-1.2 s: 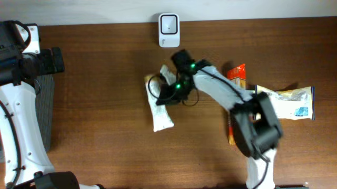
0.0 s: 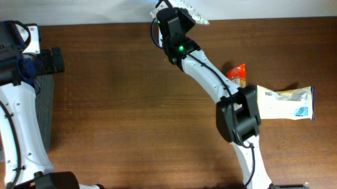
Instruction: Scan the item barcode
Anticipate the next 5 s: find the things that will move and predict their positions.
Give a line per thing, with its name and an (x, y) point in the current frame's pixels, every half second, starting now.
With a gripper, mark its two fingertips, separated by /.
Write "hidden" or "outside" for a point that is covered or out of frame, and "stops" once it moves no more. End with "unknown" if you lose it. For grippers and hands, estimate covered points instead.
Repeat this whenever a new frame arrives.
white tube with gold cap: (182, 11) (182, 17) (183, 25) (186, 47) (209, 103) (216, 107) (213, 108) stops
small teal tissue pack: hidden (250, 100) (250, 100) (250, 100) hidden (259, 100) stops
pale yellow snack bag: (285, 103) (285, 103) (285, 103) (285, 103) (286, 103) (294, 104) stops
robot's right gripper: (185, 11)/(185, 10) (182, 26)/(182, 26) (183, 24)/(183, 24) (181, 37)/(182, 37) (211, 106)/(211, 106) (233, 95)/(247, 96) (219, 80)/(250, 75) (256, 83)/(296, 81) (241, 107)/(272, 101) (231, 116)/(258, 111) (231, 116)/(258, 111)

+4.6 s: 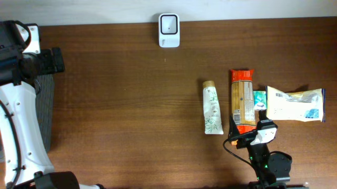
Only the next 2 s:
robot's left gripper: (25, 62)/(59, 58) (27, 61)/(61, 57) (54, 93)/(90, 93) (77, 115)/(108, 115) (80, 120)/(110, 120)

